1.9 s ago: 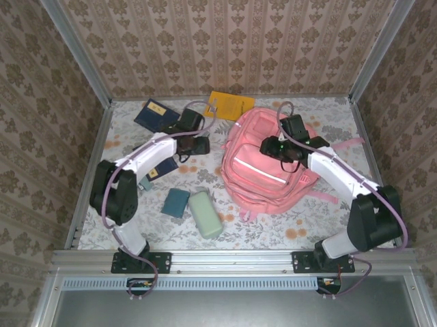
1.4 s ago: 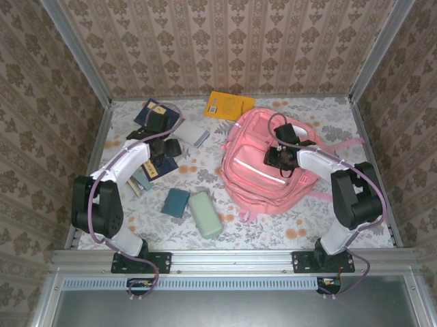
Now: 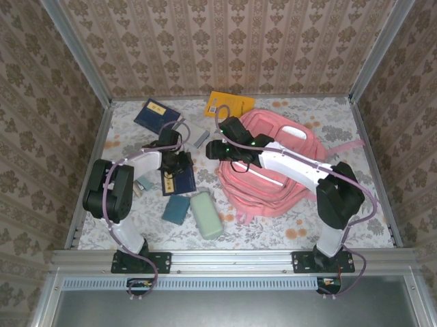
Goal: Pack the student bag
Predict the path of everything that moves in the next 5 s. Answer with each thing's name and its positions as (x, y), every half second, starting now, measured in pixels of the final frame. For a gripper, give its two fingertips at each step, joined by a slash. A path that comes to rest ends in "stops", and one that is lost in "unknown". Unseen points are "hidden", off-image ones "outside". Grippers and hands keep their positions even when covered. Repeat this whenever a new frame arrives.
navy book with yellow label: (178, 174) (177, 175) (177, 175) (177, 173) (175, 170) (185, 153) (192, 135) (196, 129) (197, 127) (195, 134) (192, 140)
robot's left gripper: (183, 168)/(189, 165) (161, 177)/(168, 172) (161, 184)/(166, 181) (162, 183)/(166, 181) (164, 182)/(167, 180) (160, 176)/(170, 168) (172, 146)/(176, 133) (182, 137)/(185, 126) (185, 123)/(185, 122) (186, 124)/(186, 123) (180, 131)/(180, 130)
robot's right gripper: (209, 152)/(221, 152) (195, 165)/(206, 165) (188, 175)/(198, 175) (185, 171)/(193, 174) (177, 170)/(182, 172) (190, 160)/(191, 161) (201, 139)/(202, 140) (201, 133)/(202, 134) (206, 134)/(207, 135) (222, 141)/(228, 147) (241, 166)/(252, 162)

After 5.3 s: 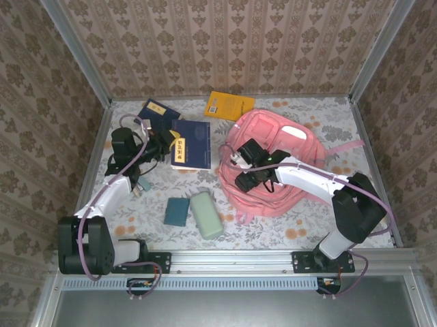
pink backpack: (271, 163) (270, 161) (259, 159) (246, 157) (253, 154) (253, 153) (255, 151) (268, 158) (279, 161) stops
navy book with yellow label: (190, 144) (188, 148) (193, 155) (217, 159) (238, 146) hidden hidden hidden hidden hidden hidden
navy book with yellow label: (157, 118) (157, 118) (157, 118) (157, 118) (157, 118) (157, 118) (157, 118) (157, 118) (157, 118) (157, 123) (158, 131)
teal wallet: (176, 211) (176, 211) (173, 212) (160, 217) stops
mint green pencil case: (206, 215) (206, 215) (199, 214) (185, 213) stops
robot's left gripper: (178, 136)/(178, 136) (175, 139)/(175, 139) (177, 146)/(178, 145) (206, 150)/(206, 149) (232, 137)/(232, 137) (258, 143)/(259, 140) (237, 142)/(248, 131) (190, 136)/(204, 124) (168, 131)/(177, 125) (160, 115)/(163, 113) (162, 126)/(164, 124)
robot's right gripper: (242, 183)/(252, 174) (250, 177)/(250, 177) (245, 139)/(245, 139) (240, 130)/(241, 130) (247, 128)/(247, 128) (248, 126)/(249, 126) (253, 123)/(253, 123) (253, 138)/(253, 138) (251, 150)/(260, 150) (229, 148)/(242, 147) (221, 147)/(236, 146)

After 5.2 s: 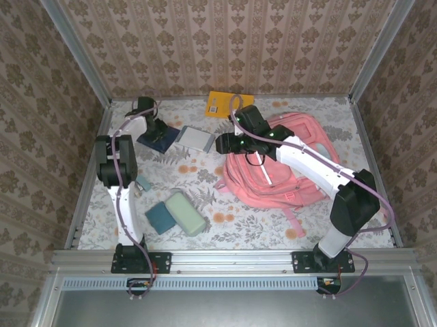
pink backpack: (281, 161) (281, 161) (281, 161) (281, 161) (281, 161) (281, 161) (281, 161) (281, 161) (281, 161) (281, 160) (271, 158)
navy book with yellow label: (158, 134) (168, 153) (175, 167) (174, 166) (174, 167) (174, 164) (173, 158) (170, 153) (172, 149) (173, 149) (178, 148)
light gray notebook: (195, 139) (205, 143) (212, 146) hidden hidden hidden hidden (214, 148) (214, 148) (214, 148) (210, 144)
robot's left gripper: (162, 137)/(164, 135) (180, 165)/(182, 164) (167, 173)/(177, 168) (158, 184)/(168, 176) (159, 185)/(167, 175) (175, 169)/(178, 165) (173, 166)/(174, 165) (170, 158)/(171, 157) (172, 153)/(173, 152) (172, 154)/(174, 153) (176, 152)/(177, 151)
robot's right gripper: (219, 146)/(233, 145) (208, 155)/(221, 153) (196, 165)/(206, 163) (186, 163)/(196, 161) (188, 168)/(191, 167) (188, 167)/(192, 166) (186, 168)/(194, 166) (208, 152)/(221, 148) (246, 170)/(260, 162) (251, 169)/(255, 167) (250, 153)/(250, 152)

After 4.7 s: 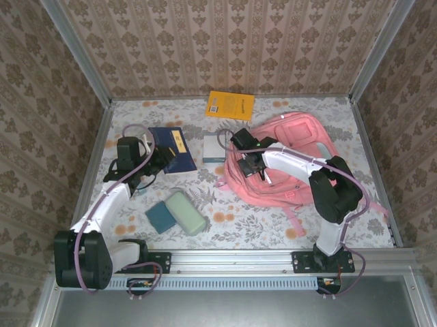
pink backpack: (281, 160) (264, 157) (259, 149) (260, 150) (261, 150) (262, 151) (271, 156) (280, 157) stops
navy book with yellow label: (173, 150) (182, 147) (219, 143) hidden hidden hidden hidden hidden hidden hidden hidden
light gray notebook: (214, 148) (208, 141) hidden hidden hidden (206, 140) hidden (206, 140) stops
robot's left gripper: (172, 155)/(174, 154) (181, 152)/(182, 151) (218, 148)/(219, 147) (251, 140)/(252, 139) (259, 148)/(270, 141) (243, 151)/(262, 144) (213, 147)/(233, 140) (174, 148)/(192, 138) (159, 153)/(177, 142) (148, 158)/(167, 146) (147, 163)/(166, 150)
robot's right gripper: (252, 166)/(253, 166) (248, 142)/(248, 142) (255, 126)/(256, 126) (255, 126)/(256, 127) (259, 124)/(259, 124) (263, 127)/(263, 127) (264, 140)/(270, 140) (247, 135)/(255, 134) (239, 113)/(239, 113) (243, 108)/(243, 108) (239, 118)/(240, 118)

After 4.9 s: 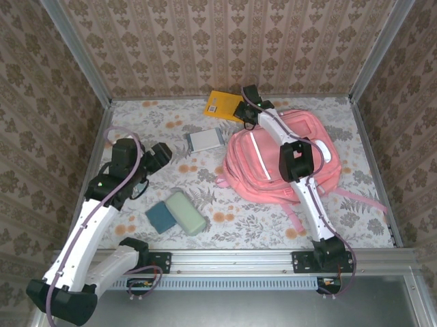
yellow book: (229, 107) (218, 125) (203, 144) (195, 156) (197, 156) (199, 156) (198, 158) (198, 155) (197, 155) (192, 152) (189, 149)
light gray notebook: (206, 140) (193, 148) (174, 159) hidden hidden hidden hidden hidden hidden hidden hidden
robot's left gripper: (147, 163)/(165, 150) (149, 163)/(167, 151) (147, 167)/(165, 154) (162, 172)/(174, 161) (175, 176)/(185, 166) (180, 172)/(190, 162) (181, 171)/(189, 162) (183, 161)/(189, 154) (191, 160)/(195, 154) (189, 157)/(190, 155) (185, 152)/(187, 150)
robot's right gripper: (241, 116)/(241, 116) (215, 138)/(215, 138) (197, 166)/(197, 166) (204, 167)/(206, 168) (205, 137)/(214, 137) (206, 150)/(215, 149) (207, 155)/(212, 155) (208, 155)/(213, 155) (207, 157)/(212, 157) (206, 154)/(215, 154) (233, 159)/(246, 155)

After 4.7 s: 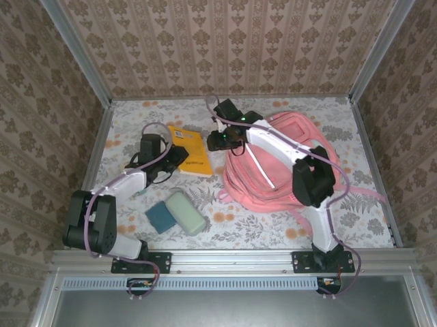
pink backpack: (280, 163) (280, 163) (276, 162) (266, 153) (262, 149) (259, 150) (262, 150) (261, 150) (262, 151) (268, 154) (275, 156)
yellow book: (190, 151) (189, 148) (189, 147) (213, 148) (242, 140) hidden hidden hidden hidden hidden hidden
robot's left gripper: (186, 155)/(188, 154) (184, 152)/(186, 150) (184, 152)/(186, 150) (208, 152)/(210, 151) (239, 144)/(241, 142) (258, 146)/(264, 141) (244, 149)/(258, 141) (249, 149)/(257, 144) (258, 149)/(267, 144) (233, 142)/(245, 134) (188, 148)/(203, 140)
robot's right gripper: (212, 147)/(222, 146) (244, 174)/(255, 169) (252, 169)/(252, 169) (255, 132)/(256, 132) (255, 125)/(256, 125) (254, 125)/(255, 125) (258, 125)/(259, 126) (258, 126)/(258, 127) (258, 127)/(258, 128) (264, 133)/(265, 133) (258, 146)/(263, 145)

